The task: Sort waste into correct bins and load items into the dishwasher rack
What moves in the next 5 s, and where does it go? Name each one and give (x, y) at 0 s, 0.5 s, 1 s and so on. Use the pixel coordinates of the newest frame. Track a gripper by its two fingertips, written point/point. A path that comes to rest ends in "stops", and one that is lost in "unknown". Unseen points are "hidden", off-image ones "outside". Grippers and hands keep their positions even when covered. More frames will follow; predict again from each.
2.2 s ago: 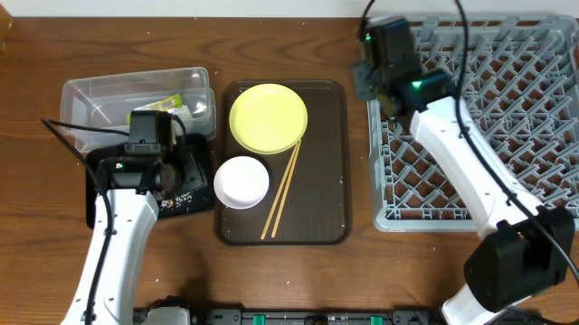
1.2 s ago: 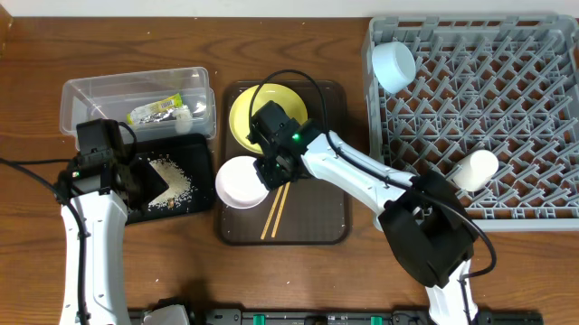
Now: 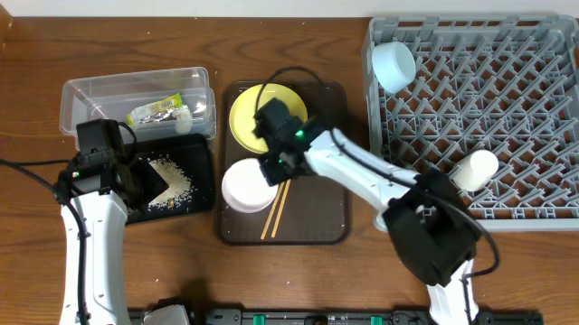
pale pink bowl: (250, 185) (362, 70) hidden hidden (476, 42) (472, 50) (455, 62) (441, 68) hidden (439, 67) (439, 67)
robot's right gripper: (270, 174)/(270, 174) (394, 50)/(394, 50) (521, 4)/(521, 4) (495, 34)/(495, 34) (491, 36)/(491, 36) (480, 59)/(480, 59) (461, 71)/(463, 70) (439, 80)/(446, 79) (333, 105)/(352, 101) (281, 182)/(296, 179) (283, 196)/(297, 194)

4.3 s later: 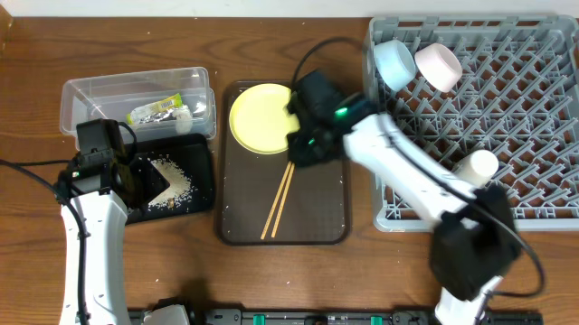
wooden chopstick: (287, 189) (288, 189) (289, 190) (307, 182) (314, 181) (360, 157) (387, 154) (390, 155) hidden hidden hidden
robot's right gripper: (290, 157)/(306, 153) (280, 197)/(295, 194) (284, 196)/(297, 194) (304, 186)/(310, 185) (313, 185)/(313, 185) (351, 149)/(351, 149) (393, 151)/(393, 151) (384, 154)/(394, 154) (380, 134)/(393, 133) (292, 147)/(310, 142) (272, 191)/(288, 187)

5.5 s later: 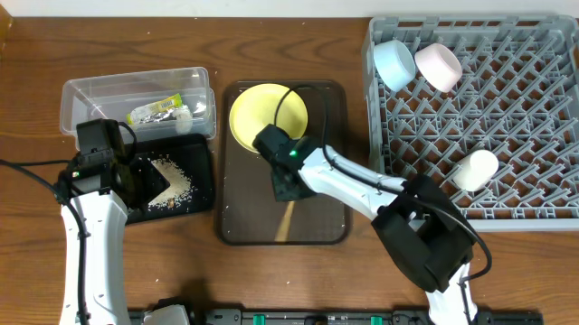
wooden chopstick: (293, 193) (323, 171) (353, 156) (383, 150) (392, 149) stops
yellow plate: (268, 118) (268, 118) (268, 118) (268, 118) (268, 118) (268, 118) (268, 118) (268, 118) (277, 136) (335, 91) (416, 105)
robot's right gripper: (294, 190)/(299, 189) (321, 183)/(321, 183) (375, 123)/(375, 123) (399, 137)/(399, 137) (383, 141)/(396, 141) (359, 99)/(377, 97) (299, 104)/(318, 101) (297, 127)/(308, 127) (315, 128)/(315, 128) (384, 77)/(384, 77) (467, 80)/(467, 80)

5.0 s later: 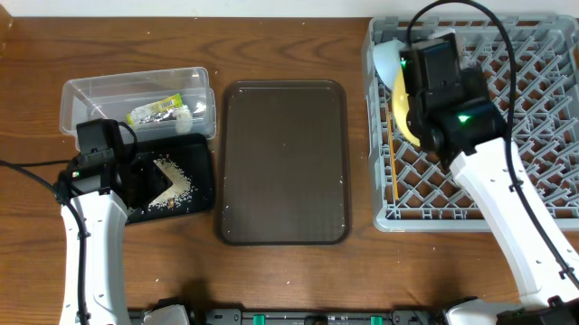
yellow plate: (416, 105) (410, 117) (405, 123) stops
robot's left gripper: (131, 205)/(159, 183) (131, 205)/(159, 183) (131, 205)/(159, 183) (131, 205)/(159, 183) (151, 194)/(182, 178) (165, 210)/(201, 198) (152, 212)/(195, 199) stops
robot's right gripper: (467, 80)/(467, 80) (455, 90)/(455, 90) (430, 96)/(432, 96) (376, 101)/(402, 94) (384, 94)/(415, 93) (416, 131)/(462, 137) (401, 160)/(448, 160) (403, 191)/(448, 194) (404, 198)/(449, 202) (424, 176)/(473, 178) (432, 182)/(481, 183)

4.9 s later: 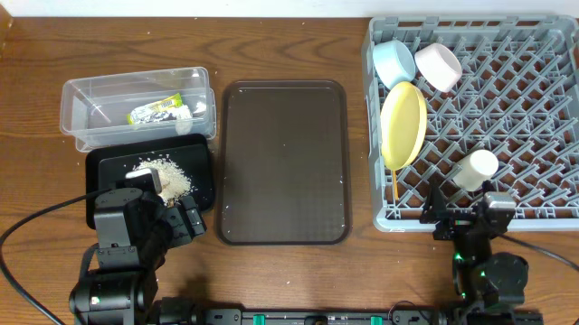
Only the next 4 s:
robot's left gripper: (150, 213)/(195, 200) (150, 213)/(195, 200) (150, 213)/(195, 200) (150, 213)/(195, 200) (148, 215)/(193, 202) (143, 189)/(188, 179) (149, 181)/(195, 177) (155, 187)/(200, 184) (155, 187)/(200, 184)

